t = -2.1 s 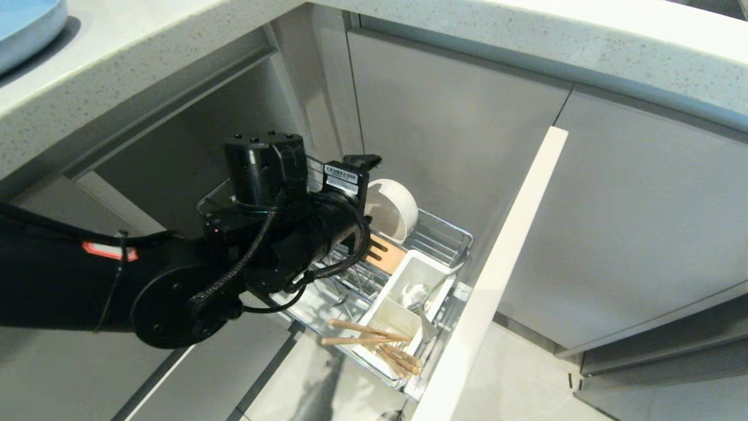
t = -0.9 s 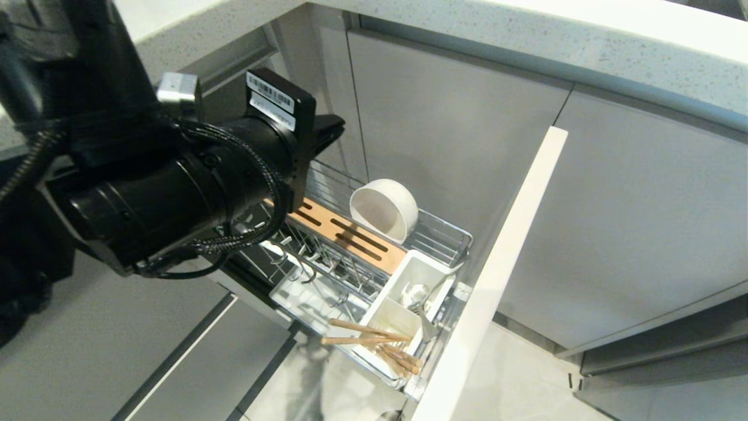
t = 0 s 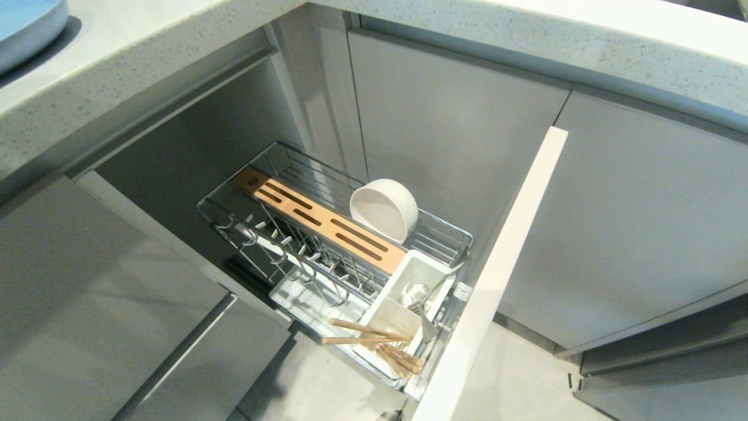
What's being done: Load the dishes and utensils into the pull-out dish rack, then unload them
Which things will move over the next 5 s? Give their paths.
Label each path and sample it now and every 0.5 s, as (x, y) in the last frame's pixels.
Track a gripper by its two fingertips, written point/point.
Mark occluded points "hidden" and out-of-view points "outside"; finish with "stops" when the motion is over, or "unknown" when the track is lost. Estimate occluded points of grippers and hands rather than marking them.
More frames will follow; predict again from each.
blue plate: (12, 21) (12, 21) (12, 21) (12, 21) (12, 21) (12, 21) (12, 21) (12, 21) (12, 21) (9, 16) (4, 6)
robot's left gripper: outside outside outside outside outside outside outside/(102, 5) (15, 34)/(117, 15) (41, 31)/(95, 21) (69, 19)/(77, 17) outside

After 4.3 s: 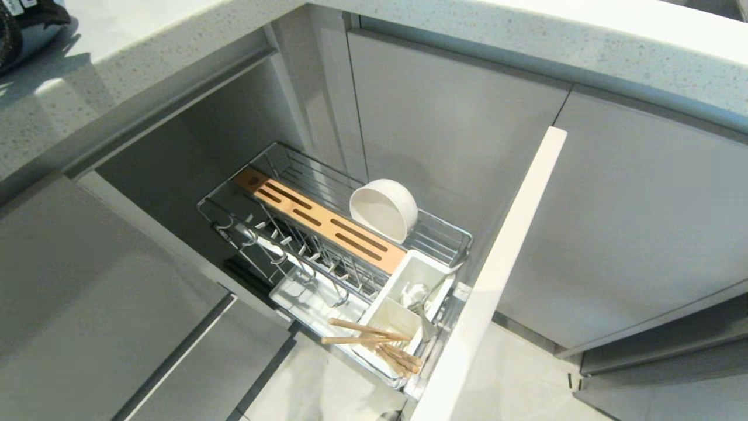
blue plate: (12, 21) (4, 7) hidden hidden hidden (210, 12) (238, 57) (279, 124) (307, 186) (319, 217) (316, 220)
robot's left gripper: (72, 25)/(80, 24) outside outside outside outside outside outside (278, 48)/(279, 44) (287, 98)/(287, 95) (300, 138)/(301, 136) (307, 155)/(307, 154)

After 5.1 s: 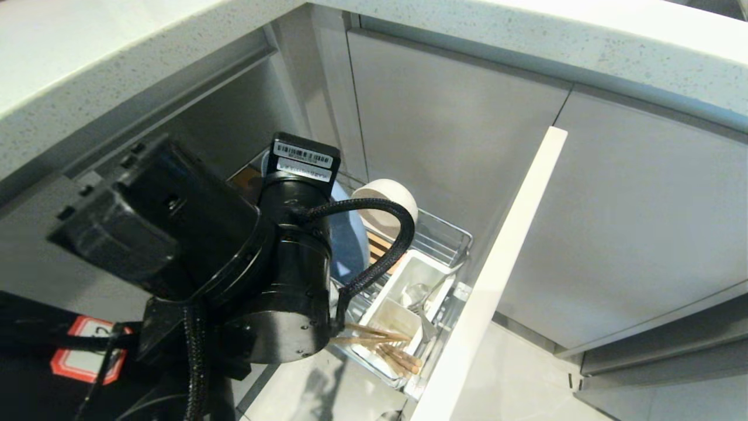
blue plate: (316, 220) (307, 219) (307, 226) (310, 232) stops
robot's left gripper: (307, 158)/(308, 156) (303, 164)/(304, 163) (312, 181)/(312, 180) (319, 197)/(319, 195) (317, 208)/(326, 191) (300, 220)/(325, 172) (285, 223)/(325, 164) (236, 173)/(264, 129) (139, 55)/(140, 54) outside outside

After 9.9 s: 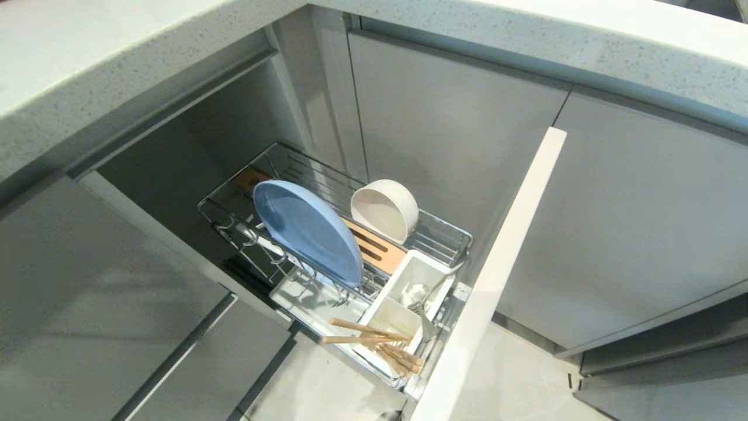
blue plate: (307, 234) (307, 234) (307, 234) (307, 234) (307, 234) (307, 234) (307, 234) (307, 234) (306, 236) (304, 234) (277, 198)
robot's left gripper: outside (115, 22)/(115, 20) (272, 141)/(273, 140) (311, 211)/(338, 189) (299, 235)/(354, 201) (295, 247)/(359, 213) (296, 244)/(359, 209) (306, 242)/(361, 212) (331, 231)/(340, 226) (334, 231)/(344, 226) (324, 208)/(335, 201)

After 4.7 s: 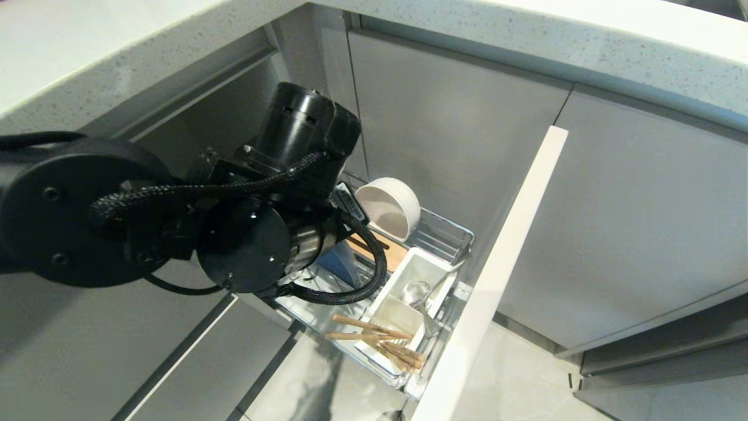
blue plate: (304, 233) (264, 181) (223, 128) (166, 77) (76, 29) (34, 16) (5, 7) hidden hidden hidden hidden
robot's left gripper: (334, 228)/(344, 222) (323, 198)/(334, 192) (284, 153)/(297, 144) (183, 85)/(191, 75) outside outside outside stops

